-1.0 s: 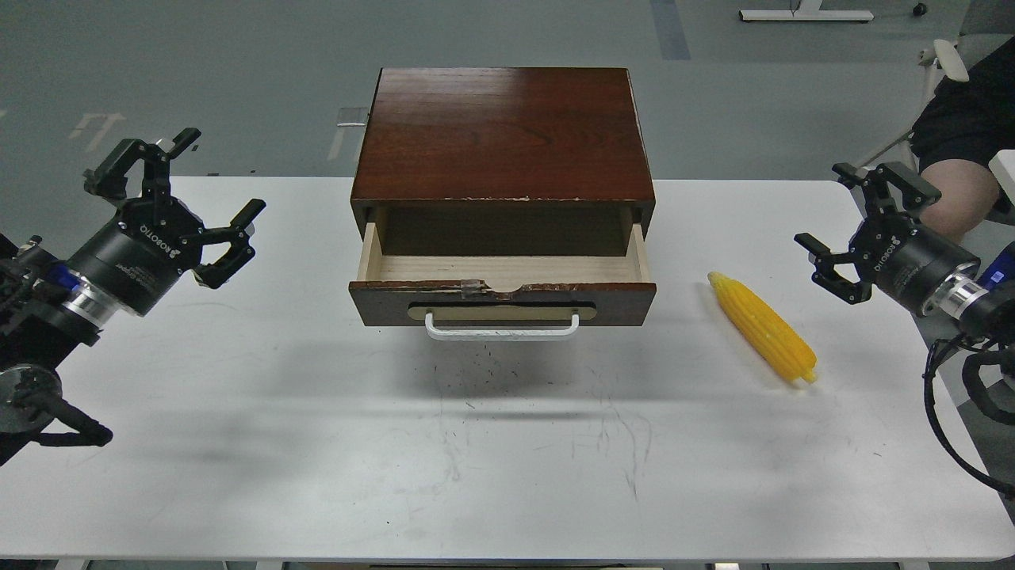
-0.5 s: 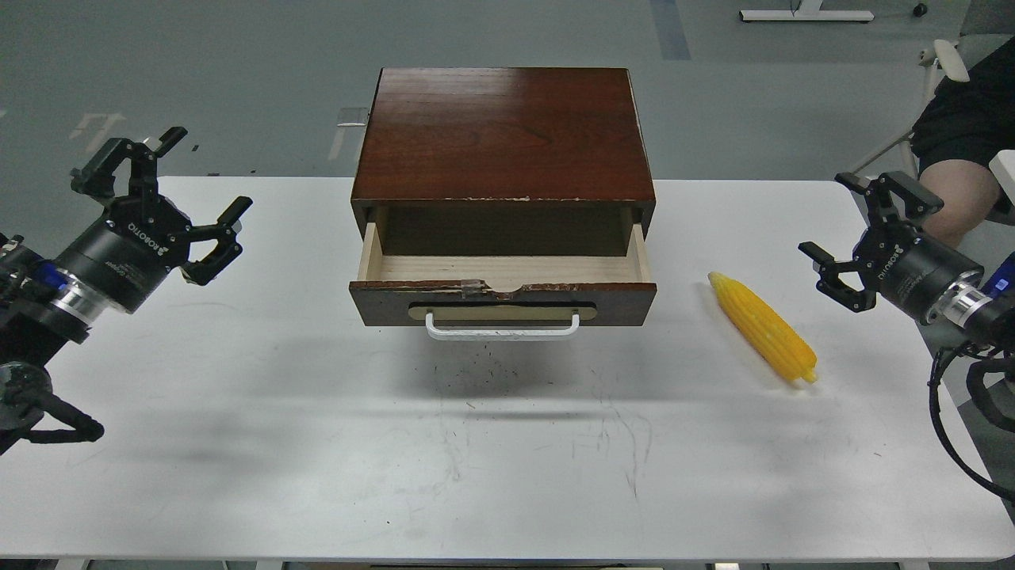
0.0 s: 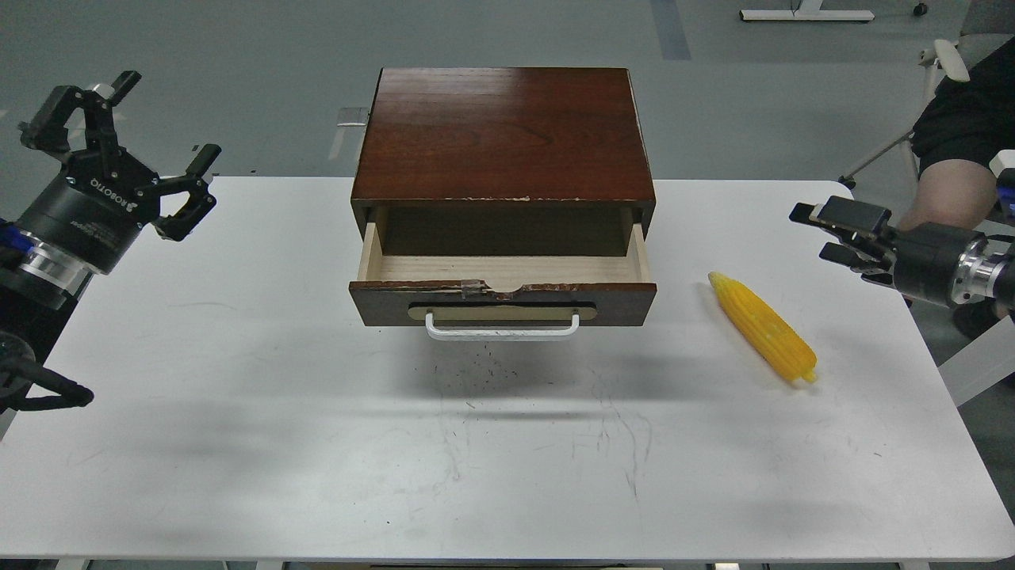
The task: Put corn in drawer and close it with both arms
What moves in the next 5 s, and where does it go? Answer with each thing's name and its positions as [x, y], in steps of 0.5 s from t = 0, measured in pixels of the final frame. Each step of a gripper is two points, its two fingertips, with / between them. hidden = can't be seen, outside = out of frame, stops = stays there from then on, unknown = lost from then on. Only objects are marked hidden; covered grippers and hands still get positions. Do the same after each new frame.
yellow corn cob: [764, 328] [764, 328] [762, 324] [760, 320] [721, 117] [484, 147] [486, 226] [496, 261] [515, 262] stops
robot's left gripper: [122, 69]/[202, 136] [137, 76]/[215, 143] [140, 79]/[217, 146] [148, 81]/[222, 149] [147, 77]/[220, 146] [139, 73]/[213, 142] [136, 70]/[211, 139] [133, 69]/[209, 139] [133, 69]/[209, 139] [137, 72]/[214, 141] [159, 74]/[222, 145]
robot's right gripper: [800, 202]/[818, 245] [789, 304]/[837, 305] [756, 337]/[796, 331] [764, 342]/[772, 341] [727, 123]/[735, 124] [514, 166]/[521, 156] [527, 239]/[532, 218] [529, 273]/[542, 207] [485, 171]/[525, 115] [710, 17]/[722, 70] [821, 117]/[787, 180]

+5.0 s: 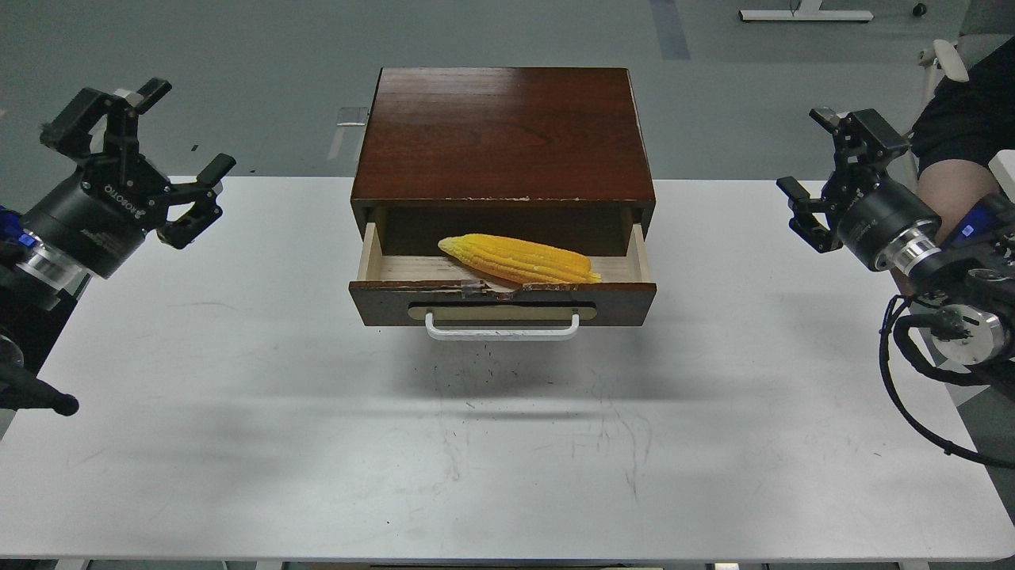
wooden drawer with white handle: [503, 277] [503, 277] [503, 277] [503, 277] [503, 277] [502, 273] [500, 261] [500, 245] [501, 229] [501, 215] [501, 214]
robot's left gripper: [163, 73]/[224, 144] [447, 165]/[425, 158] [579, 337]/[573, 327] [557, 366]/[557, 366] [519, 341]/[519, 341] [504, 336]/[504, 336] [489, 318]/[489, 318] [476, 298]/[476, 298] [456, 276]/[456, 276] [443, 255]/[443, 255] [444, 277]/[444, 277]
robot's right gripper: [821, 119]/[787, 182] [820, 146]/[787, 207] [824, 170]/[794, 229] [824, 178]/[794, 237] [826, 184]/[797, 243] [827, 185]/[797, 244] [827, 193]/[798, 251] [827, 197]/[798, 255] [829, 202]/[800, 260] [830, 202]/[801, 260] [838, 202]/[809, 260]

